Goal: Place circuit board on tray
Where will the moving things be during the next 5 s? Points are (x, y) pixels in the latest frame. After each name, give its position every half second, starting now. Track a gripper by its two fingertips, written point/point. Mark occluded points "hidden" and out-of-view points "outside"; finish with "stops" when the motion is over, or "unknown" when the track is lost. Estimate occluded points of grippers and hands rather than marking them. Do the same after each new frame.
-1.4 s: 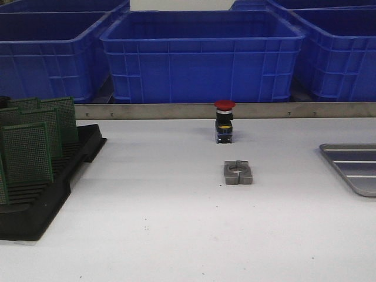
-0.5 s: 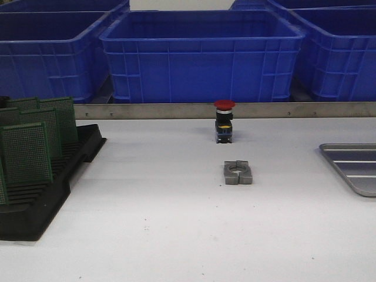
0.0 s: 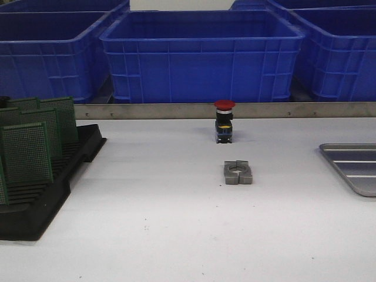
green perforated circuit board: (2, 179) (2, 179) (2, 179) (2, 173) (2, 158) (71, 74) (153, 35) (192, 46) (197, 50) stops
left gripper: outside outside outside outside outside (76, 42)/(74, 40) (132, 26)/(129, 24) (167, 37)/(165, 35) (173, 41)/(170, 39) stops

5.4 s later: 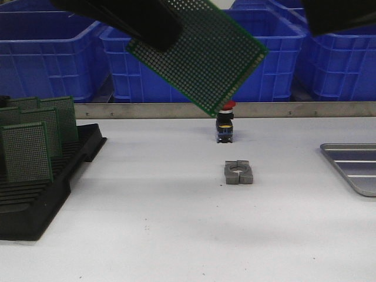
green perforated circuit board: (197, 50) (197, 50) (196, 52) (239, 92) (354, 106) (366, 135) (371, 163) (370, 175) stops
green perforated circuit board: (27, 153) (27, 153) (27, 153) (27, 153) (27, 153) (27, 153) (27, 153) (27, 153) (26, 151) (23, 149) (35, 135)
left gripper: (173, 41)/(170, 39) (173, 41)/(170, 39) (171, 42)/(169, 40) (175, 43)/(177, 35) (165, 58)/(164, 38) (165, 58)/(164, 38) (155, 60)/(155, 39) (71, 88)/(83, 60) (20, 114)/(34, 90) (21, 128)/(27, 115) (37, 125)/(36, 121)
right gripper: (310, 22)/(315, 13) (246, 59)/(255, 50) (222, 70)/(228, 66) (257, 106)/(260, 102) (357, 114)/(361, 109) outside (375, 159)/(374, 142) (375, 158)/(375, 143) (374, 154)/(374, 142) (371, 149)/(373, 138) (363, 137)/(368, 129)

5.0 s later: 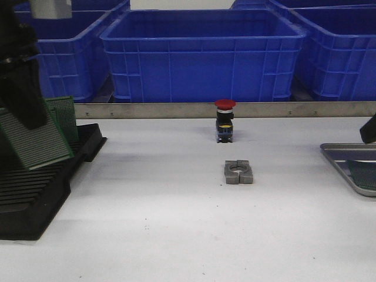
green perforated circuit board: (35, 135) (111, 126) (174, 110) (208, 99) (219, 103) (280, 107) (368, 106) (366, 143) (364, 165) stops
left gripper: (37, 125)/(36, 121) (113, 114)/(112, 110) (176, 97)/(173, 94) (209, 86)/(206, 83) (202, 86)/(200, 78) (188, 84)/(186, 70) (174, 81)/(173, 69) (171, 80)/(170, 68) (148, 70)/(148, 60) (117, 54)/(117, 48) outside
right gripper: (363, 137)/(368, 129) (281, 147)/(292, 123) (229, 145)/(243, 120) (207, 136)/(217, 121) (220, 129)/(224, 125) (278, 126)/(282, 121) (362, 114)/(367, 106) (364, 117)/(372, 87) (365, 119)/(375, 76) outside outside

